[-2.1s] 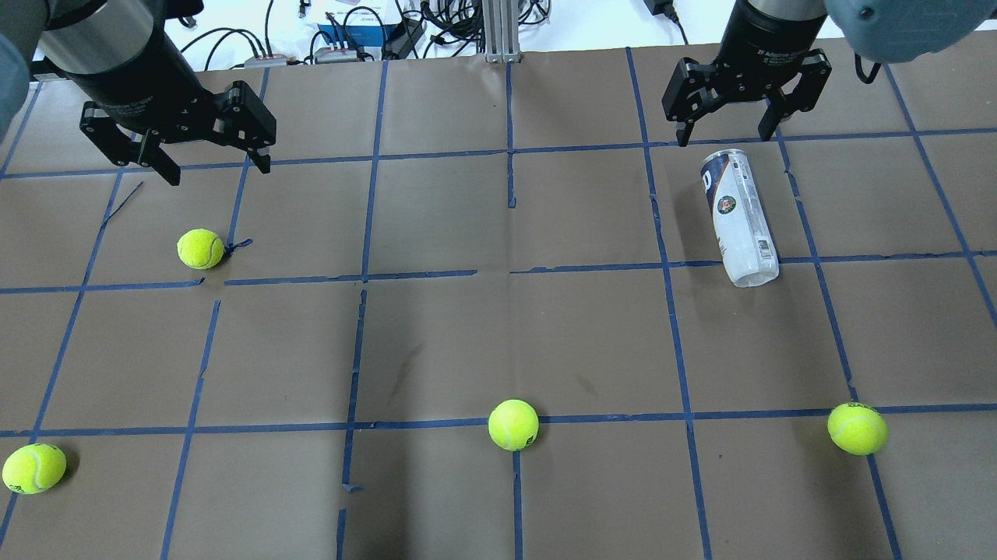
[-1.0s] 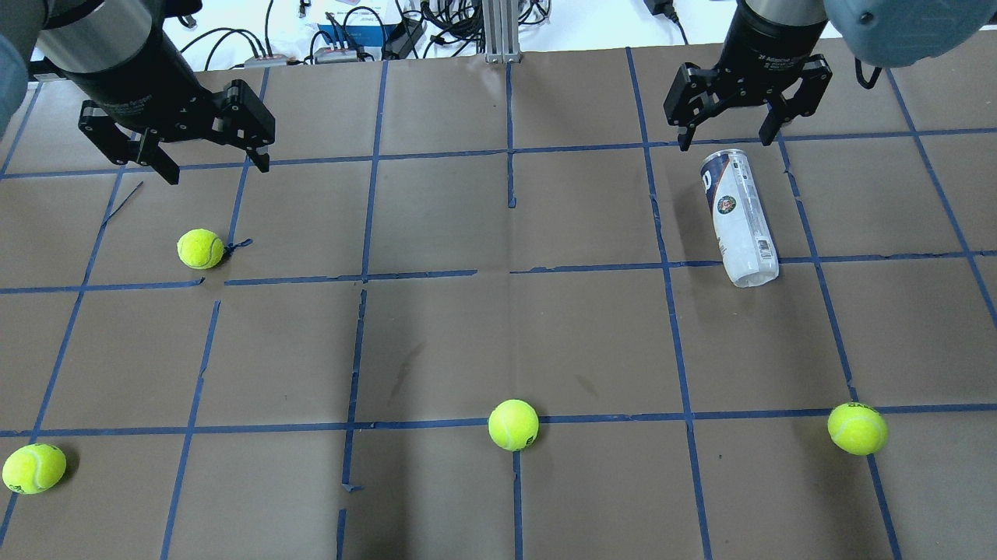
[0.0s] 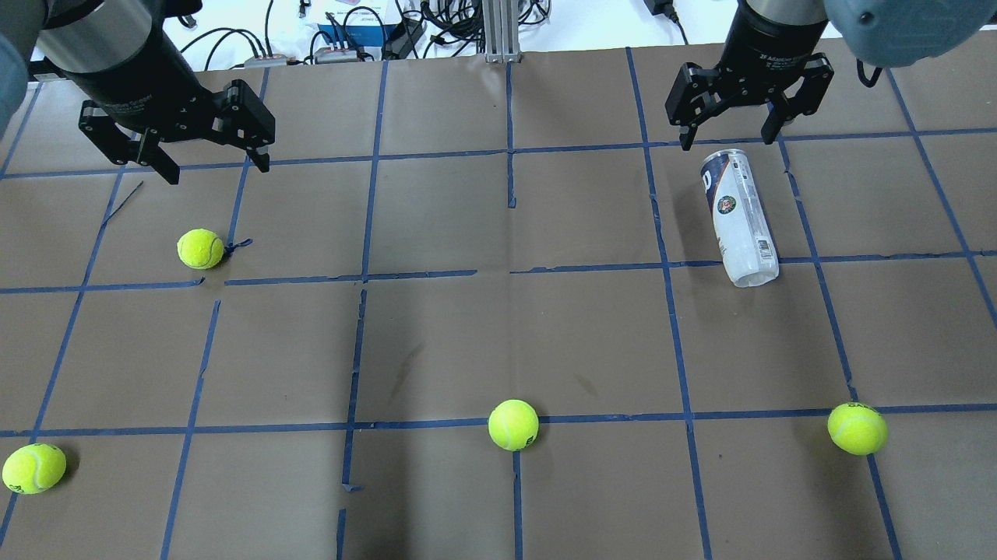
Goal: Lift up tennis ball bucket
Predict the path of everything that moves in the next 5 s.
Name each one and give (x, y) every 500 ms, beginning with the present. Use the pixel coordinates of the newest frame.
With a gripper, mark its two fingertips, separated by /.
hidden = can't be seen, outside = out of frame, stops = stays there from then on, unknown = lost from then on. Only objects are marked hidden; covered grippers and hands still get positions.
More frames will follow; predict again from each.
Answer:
white and navy tennis ball can: (738, 218) (738, 218) (738, 218) (738, 218) (738, 218) (738, 218) (738, 218) (738, 218) (737, 217) (728, 207) (661, 184)
robot's right gripper: (687, 144)/(762, 139) (689, 144)/(764, 139) (697, 143)/(767, 135) (712, 157)/(775, 152) (717, 177)/(775, 172) (718, 187)/(773, 184) (713, 195)/(767, 192) (707, 208)/(760, 206) (709, 213)/(755, 212) (711, 204)/(748, 202) (632, 179)/(673, 173)

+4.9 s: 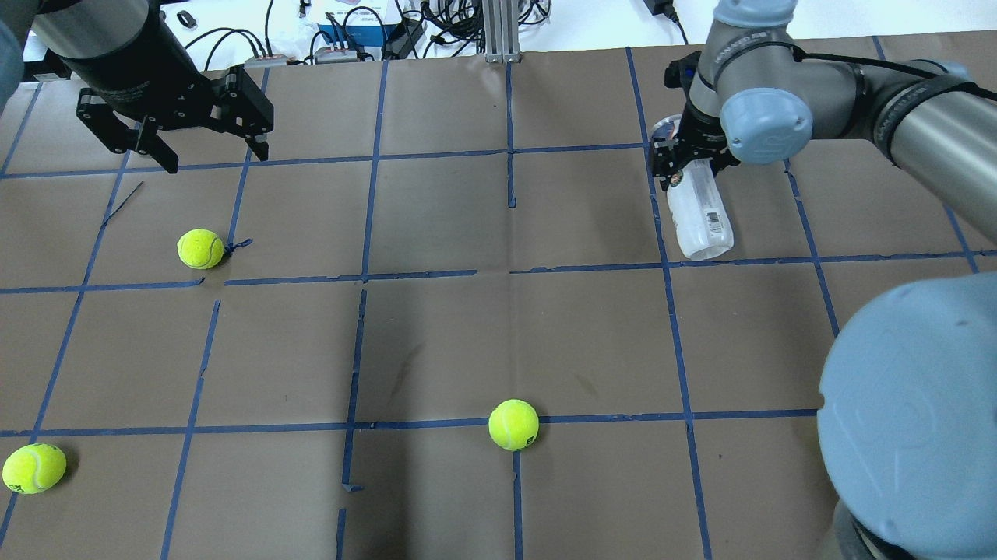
white and navy tennis ball can: (692, 188) (587, 174) (551, 159) (527, 168) (514, 176) (515, 182) stops
robot's left gripper: (178, 166)/(262, 154) (178, 167)/(261, 155) (176, 166)/(260, 154) (176, 165)/(259, 154) (175, 165)/(259, 153) (177, 166)/(260, 154) (177, 166)/(259, 154) (180, 170)/(262, 158) (198, 177)/(277, 164) (276, 155)/(338, 136) (364, 142)/(409, 119)
robot's right gripper: (666, 185)/(706, 180) (557, 171)/(599, 162) (528, 170)/(558, 146) (503, 182)/(518, 149) (500, 194)/(509, 160) (504, 199)/(511, 165) (502, 207)/(511, 162) (491, 182)/(502, 134) (508, 123)/(544, 78) (631, 110)/(692, 83) (701, 162)/(775, 151)

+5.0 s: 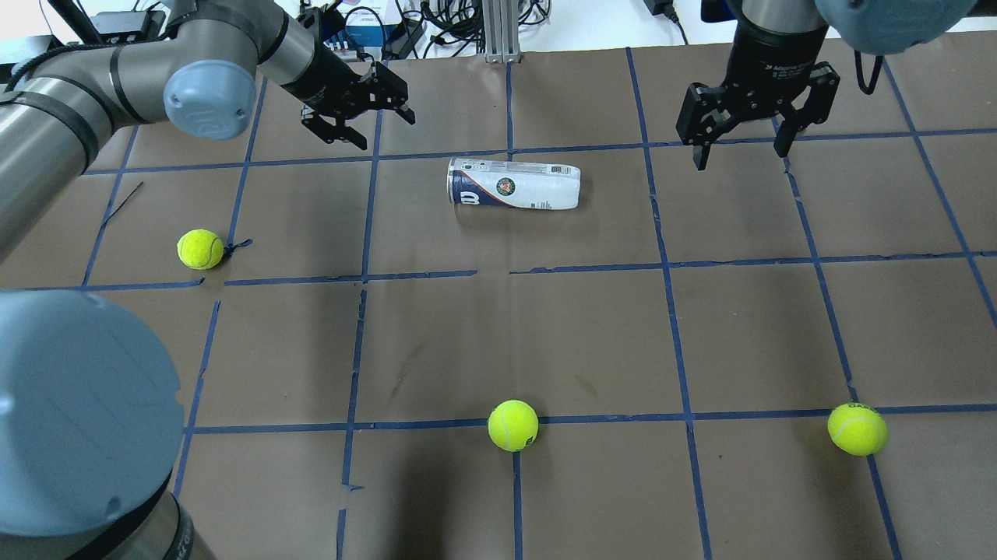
white and navy tennis ball can: (514, 185) (514, 185) (514, 185) (513, 179) (492, 156) (442, 142) (374, 131) (388, 138) (395, 144) (404, 152) (425, 167)
robot's left gripper: (364, 142)/(409, 119) (417, 157)/(455, 135) (450, 181)/(482, 160) (475, 173)/(481, 168) (479, 127)/(480, 125) (436, 113)/(437, 111) (381, 113)/(383, 113) (399, 120)/(401, 120) (414, 130)/(417, 130) (396, 118)/(430, 124) (352, 84)/(418, 95)

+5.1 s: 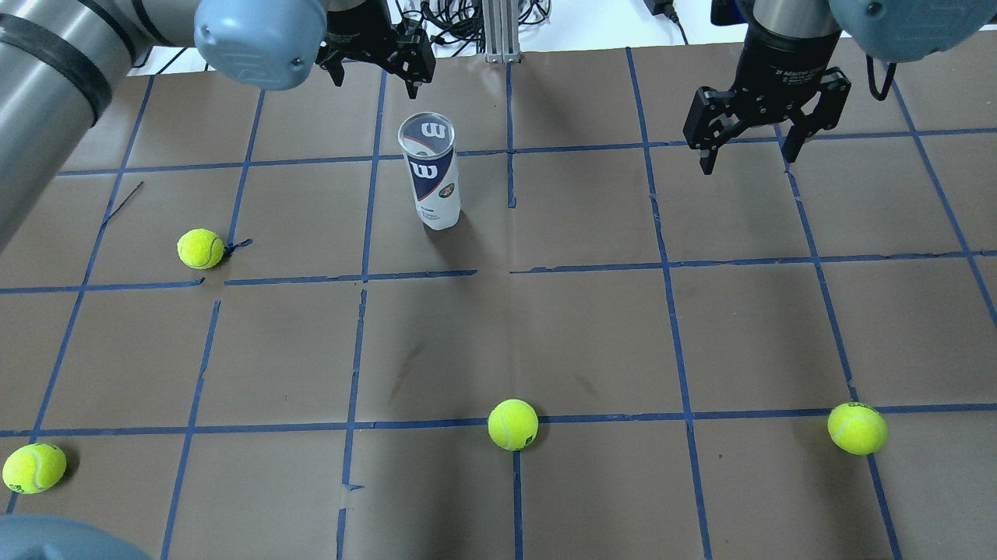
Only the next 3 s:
robot's left gripper: (340, 80)/(408, 91) (278, 78)/(354, 86) (234, 112)/(312, 113) (229, 128)/(308, 127) stops

